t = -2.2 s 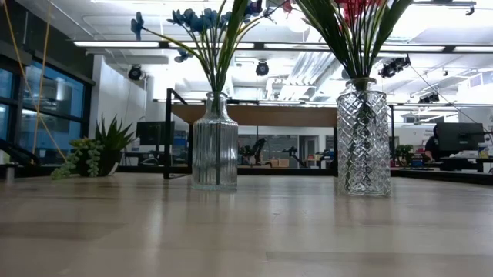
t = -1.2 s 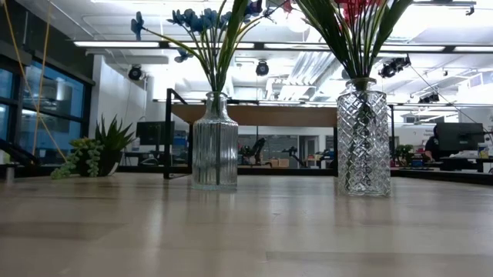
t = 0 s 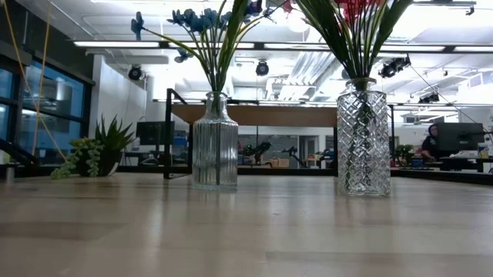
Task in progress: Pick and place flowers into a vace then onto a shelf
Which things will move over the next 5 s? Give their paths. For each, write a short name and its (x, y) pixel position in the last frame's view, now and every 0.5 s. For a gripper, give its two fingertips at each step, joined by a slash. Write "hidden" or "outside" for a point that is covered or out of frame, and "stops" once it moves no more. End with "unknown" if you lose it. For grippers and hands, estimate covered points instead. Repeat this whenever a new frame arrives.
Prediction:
flower bunch with thin green leaves: hidden hidden (163, 6) (185, 12) (203, 14) (210, 18) (216, 23) (218, 31) (220, 38) stops
robot's left gripper: outside outside outside outside outside (218, 16)/(220, 15) (221, 28)/(224, 27) (225, 36)/(227, 36) (230, 42)/(232, 42) (227, 45)/(237, 42) (230, 47)/(240, 43)

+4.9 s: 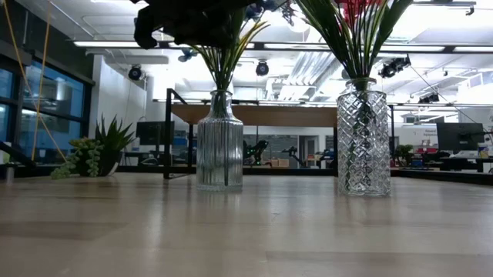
flower bunch with thin green leaves: (220, 42) (221, 45) (221, 48) (219, 51) (217, 54) stops
blue flower bunch: (218, 62) (219, 61) (217, 61) (214, 60) (211, 60) stops
robot's left gripper: (230, 48)/(240, 44) (230, 49)/(241, 45) (229, 62)/(239, 59) (220, 63)/(229, 61) (212, 64)/(221, 62) (204, 80)/(213, 76) (194, 94)/(204, 90) (173, 88)/(182, 84) (146, 95)/(156, 90) (111, 105)/(119, 100) (74, 116)/(79, 112)

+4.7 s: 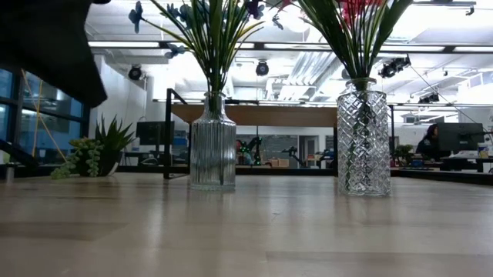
robot's left gripper: (96, 107)/(103, 102) (71, 117)/(76, 114) (61, 115)/(65, 115) (53, 87)/(55, 83) (58, 83)/(61, 79) (58, 83)/(62, 79) (58, 81)/(63, 75) stops
robot's right gripper: outside outside outside outside outside outside (484, 6)/(476, 16) outside/(486, 69) (477, 87)/(472, 93) (468, 88)/(461, 97) (432, 87)/(420, 102)

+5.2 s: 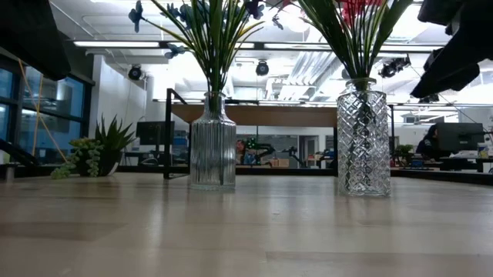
robot's left gripper: (59, 80)/(64, 74) (59, 80)/(64, 74) (59, 81)/(64, 74) (50, 83)/(55, 77) stops
robot's right gripper: (420, 88)/(410, 102) (423, 108)/(413, 120) (418, 100)/(405, 113) (414, 96)/(399, 108) (426, 93)/(407, 109) (428, 93)/(410, 110) (436, 95)/(415, 113) (419, 99)/(399, 120) (407, 97)/(397, 121) (406, 96)/(397, 120) (394, 97)/(386, 116)

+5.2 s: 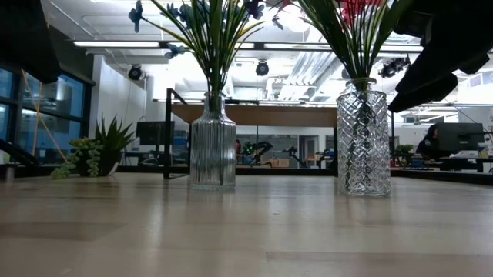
diamond-patterned glass vase: (363, 138) (361, 139) (360, 139) (354, 141) (352, 141) (349, 141) (347, 141) (346, 142) (345, 142) (344, 142) (344, 128)
red and purple flower bouquet: (352, 51) (350, 51) (349, 52) (343, 54) (341, 55) (339, 56) (337, 57) (336, 58) (334, 58) (334, 59) (337, 49)
robot's right gripper: (394, 99)/(387, 117) (383, 134)/(378, 140) (375, 147)/(371, 150) (363, 139)/(363, 142) (359, 138)/(361, 139) (346, 143)/(353, 143) (344, 142)/(351, 142) (338, 143)/(347, 144) (339, 143)/(346, 143) (338, 141)/(347, 143) (336, 129)/(346, 134)

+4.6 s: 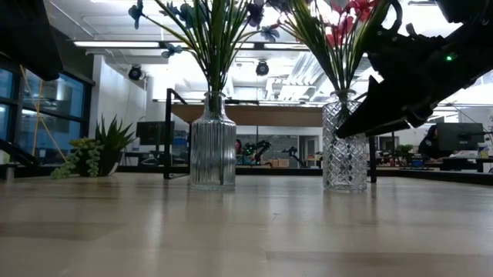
diamond-patterned glass vase: (344, 142) (344, 122) (374, 112) (404, 123) (416, 129) (430, 137) (430, 135) (429, 131) (409, 74) (389, 28) (361, 12)
red and purple flower bouquet: (334, 59) (338, 45) (357, 37) (371, 46) (373, 52) (378, 60) (378, 56) (379, 52) (382, 17) (386, 11) (361, 5)
robot's right gripper: (338, 141)/(347, 143) (338, 119)/(347, 126) (368, 102)/(371, 111) (393, 115)/(396, 122) (403, 120)/(404, 129) (423, 130)/(420, 137) (423, 125)/(420, 134) (422, 126)/(419, 133) (403, 67)/(402, 72) (382, 29)/(386, 32) (355, 17)/(364, 18)

